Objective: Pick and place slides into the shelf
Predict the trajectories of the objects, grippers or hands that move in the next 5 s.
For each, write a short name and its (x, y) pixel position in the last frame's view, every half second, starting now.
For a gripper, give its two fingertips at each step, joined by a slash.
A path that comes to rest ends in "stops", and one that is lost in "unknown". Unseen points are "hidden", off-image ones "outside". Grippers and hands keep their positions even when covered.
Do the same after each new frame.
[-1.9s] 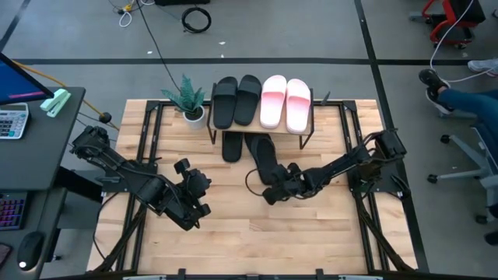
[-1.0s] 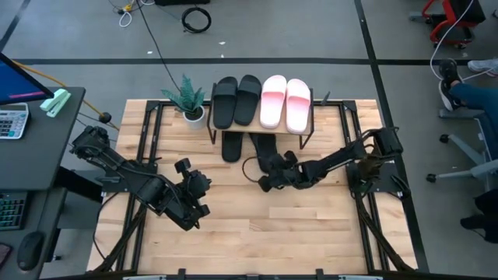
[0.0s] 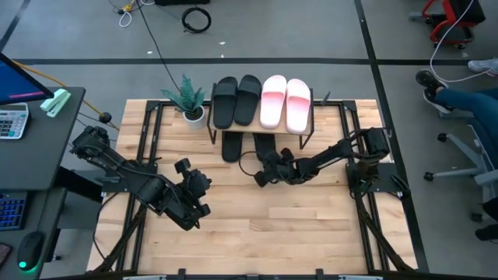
robot's left gripper: (211, 181)/(211, 181) (211, 179)/(211, 180) (211, 179)/(211, 180) (211, 179)/(211, 180) (211, 179)/(211, 179) (212, 172)/(212, 173) (203, 160)/(204, 161) (182, 148)/(183, 148) (191, 170)/(191, 172) (180, 163)/(179, 165) (182, 165)/(181, 166)
robot's right gripper: (263, 161)/(263, 161) (256, 159)/(256, 159) (252, 162)/(252, 162) (253, 161)/(253, 161) (255, 159)/(255, 159) (245, 158)/(245, 158) (278, 153)/(278, 152) (304, 160)/(305, 159) (306, 180)/(306, 180) (323, 166)/(322, 166) (319, 166)/(319, 165)

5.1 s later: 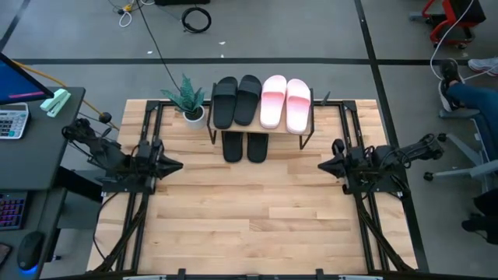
robot's left gripper: (183, 165)/(182, 167) (181, 161)/(181, 163) (171, 153)/(171, 155) (176, 160)/(176, 161) (183, 172)/(182, 174) (188, 177)/(187, 178) stops

